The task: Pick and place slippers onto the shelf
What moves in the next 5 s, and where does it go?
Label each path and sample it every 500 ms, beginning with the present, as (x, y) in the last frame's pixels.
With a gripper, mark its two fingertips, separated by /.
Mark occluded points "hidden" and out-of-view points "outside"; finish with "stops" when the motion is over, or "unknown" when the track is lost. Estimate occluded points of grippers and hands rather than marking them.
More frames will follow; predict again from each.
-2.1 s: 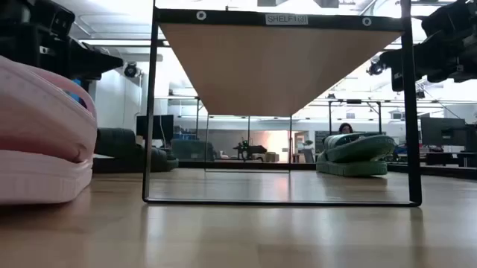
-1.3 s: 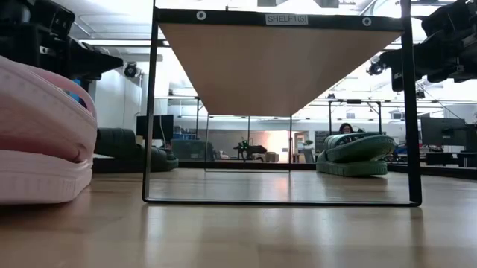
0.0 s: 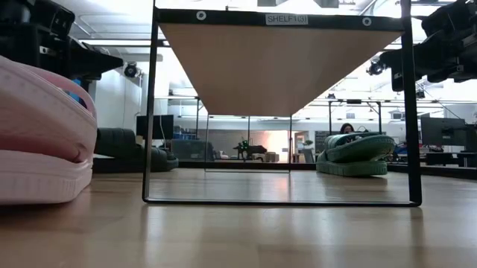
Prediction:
robot's right gripper: (368, 72)/(368, 72) (368, 72)/(368, 72) (369, 72)/(369, 72) (362, 76)/(362, 76) (353, 76)/(353, 76) (367, 20)/(367, 20) (353, 7)/(353, 7) (354, 6)/(354, 6) (334, 49)/(334, 49) (364, 61)/(364, 61) (372, 49)/(372, 49)

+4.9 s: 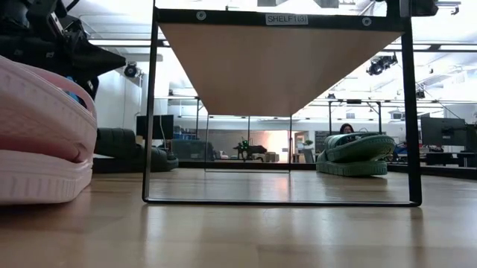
robot's right gripper: (372, 46)/(372, 46) (365, 59)/(365, 59) (362, 74)/(362, 74) (359, 78)/(359, 78) (381, 96)/(381, 96) (364, 101)/(364, 100) (358, 108)/(360, 103) (375, 107)/(377, 102) (384, 110)/(390, 107) (369, 114)/(371, 110) (370, 126)/(370, 120)

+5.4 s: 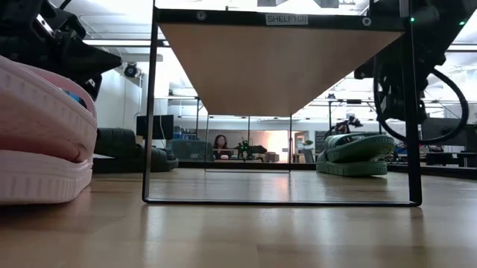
stacked pair of green slippers: (355, 155) (355, 155) (355, 155) (354, 154) (354, 153) (354, 152) (358, 149) (362, 141) (361, 134) (363, 112) (362, 86)
robot's right gripper: (366, 128)/(366, 123) (363, 139)/(363, 134) (360, 142)/(361, 136) (357, 145)/(358, 140) (354, 141)/(355, 136) (353, 140)/(353, 140) (361, 133)/(361, 133) (360, 121)/(360, 121) (361, 117)/(361, 117) (362, 97)/(362, 97) (361, 68)/(361, 68)

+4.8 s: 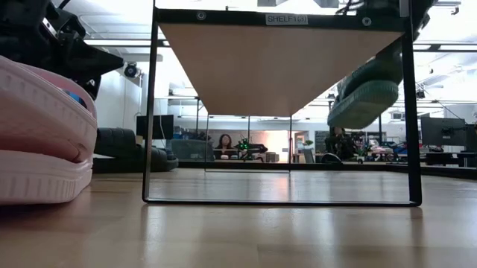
stacked pair of green slippers: (364, 93) (359, 75) (351, 59) (343, 42) (331, 28) (316, 20) (301, 15) (284, 10) (272, 8) (260, 7) (262, 6)
robot's right gripper: (365, 76)/(365, 76) (360, 56)/(360, 56) (357, 32)/(357, 32) (352, 28)/(352, 28) (333, 18)/(333, 18) (321, 6)/(321, 6) outside outside outside outside outside

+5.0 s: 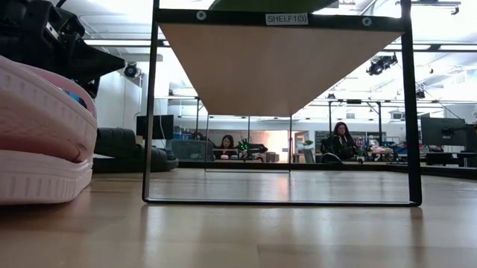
stacked pair of green slippers: (262, 6) (255, 4) (235, 5) (228, 7) (244, 10) (255, 7) (256, 9) (260, 10) (267, 12) (274, 14) (287, 16)

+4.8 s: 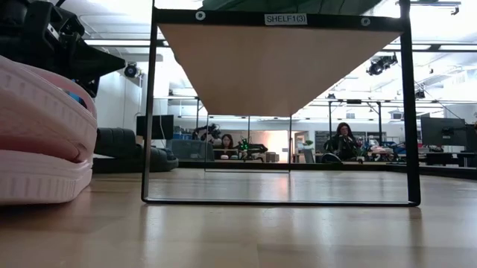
stacked pair of green slippers: (277, 15) (301, 17) (305, 20) stops
robot's left gripper: (125, 63)/(125, 63) (125, 63)/(125, 63) (125, 63)/(125, 63) (126, 61)/(126, 61) (127, 62)/(126, 62) (122, 33)/(122, 33) (96, 39)/(96, 38) (102, 37)/(102, 37) (98, 25)/(98, 25) (97, 14)/(97, 14) (72, 4)/(72, 4)

